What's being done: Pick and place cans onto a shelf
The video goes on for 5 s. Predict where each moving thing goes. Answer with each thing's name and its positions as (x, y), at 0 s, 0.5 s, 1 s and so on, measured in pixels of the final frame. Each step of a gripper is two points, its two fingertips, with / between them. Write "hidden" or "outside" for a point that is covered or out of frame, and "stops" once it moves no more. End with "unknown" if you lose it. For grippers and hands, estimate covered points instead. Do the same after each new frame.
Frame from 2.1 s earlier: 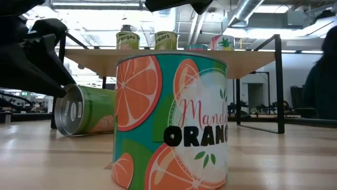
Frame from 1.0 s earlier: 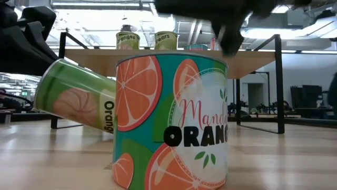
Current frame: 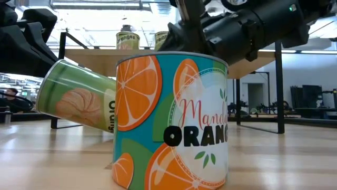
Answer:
green oranges can: (85, 99) (81, 99) (84, 92) (107, 79) (130, 66) (120, 64) (111, 75) (119, 83) (135, 92) (140, 95) (140, 95)
robot's left gripper: (70, 78)/(70, 78) (70, 77)/(70, 77) (70, 77)/(70, 77) (74, 73)/(69, 77) (73, 75)/(63, 83) (69, 76)/(60, 82) (63, 80)/(56, 84) (61, 84)/(57, 86) (59, 86)/(57, 87) (61, 84)/(59, 85) (67, 47)/(65, 47)
robot's right gripper: (134, 75)/(145, 93) (126, 71)/(139, 94) (114, 77)/(118, 84) (125, 48)/(125, 49) (148, 30)/(149, 30) (149, 19)/(149, 19) (127, 40)/(127, 40) (149, 52)/(149, 52) (151, 52)/(147, 51) (165, 6)/(162, 7) outside

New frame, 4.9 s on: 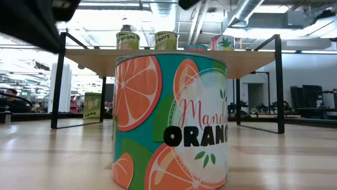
green oranges can: (140, 95) (140, 95) (140, 95) (140, 95) (140, 95) (137, 93) (119, 17) (114, 18) (117, 32) stops
robot's left gripper: (65, 55)/(63, 56) (104, 35)/(94, 35) (122, 44)/(107, 48) (126, 59)/(118, 62) (125, 67)/(118, 69) (119, 61)/(119, 61) outside outside (114, 13)/(114, 13) (110, 17)/(110, 17) (112, 15)/(112, 15)
robot's right gripper: (182, 3)/(182, 3) outside outside outside outside outside outside outside outside stops

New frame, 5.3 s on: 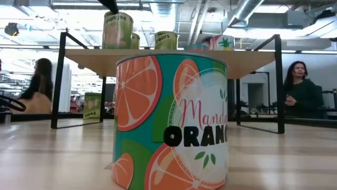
green pears can: (93, 107) (93, 107) (93, 107) (93, 107) (93, 107) (93, 107) (94, 107) (95, 106) (95, 101) (95, 77) (93, 28)
robot's left gripper: (115, 13)/(115, 13) (116, 13)/(116, 13) (118, 5)/(114, 1) outside (93, 45)/(93, 45) (98, 77)/(98, 77) (96, 90)/(96, 90) (96, 92)/(95, 93) (95, 93)/(95, 93) (96, 70)/(96, 70) (84, 13)/(84, 13)

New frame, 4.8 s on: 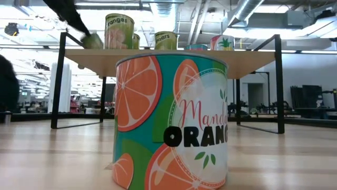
green pears can: (94, 45) (91, 3) (90, 2) (89, 1) (92, 17) (101, 59) (110, 101) (113, 110) (117, 111) hidden hidden
robot's left gripper: (90, 37)/(90, 37) outside outside outside outside outside (58, 3)/(58, 3) (90, 47)/(90, 47) (100, 75)/(101, 75) (108, 81)/(108, 81) (113, 71)/(113, 71)

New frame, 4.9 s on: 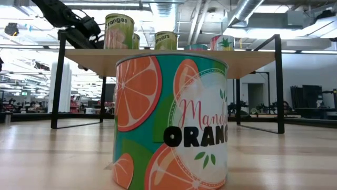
robot's left gripper: (112, 75)/(112, 75) (115, 49)/(115, 49) (106, 23)/(106, 23) (108, 26)/(108, 26) (110, 24)/(110, 24) (111, 23)/(111, 23) (114, 28)/(114, 28) (116, 30)/(116, 30) (116, 30)/(116, 30) (116, 31)/(116, 31) (116, 34)/(116, 34)
robot's right gripper: outside outside outside (225, 4)/(225, 4) (229, 58)/(230, 58) (235, 90)/(235, 90) (229, 104)/(231, 108) (226, 98)/(226, 104) (221, 105)/(220, 111) (213, 102)/(212, 106) (215, 97)/(215, 98)

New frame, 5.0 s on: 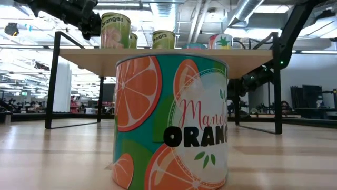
robot's left gripper: (116, 34)/(116, 34) (115, 33)/(115, 33) (131, 43)/(131, 43) (134, 57)/(134, 57) (134, 61)/(134, 61) (137, 61)/(137, 61) stops
robot's right gripper: (215, 97)/(215, 98) (220, 98)/(220, 98) (223, 83)/(223, 83) (220, 75)/(220, 75) (214, 76)/(214, 76) (213, 95)/(213, 98) (217, 98)/(217, 105) (214, 102)/(213, 108) (206, 103)/(205, 108) (199, 104)/(198, 107) (196, 104)/(196, 104)

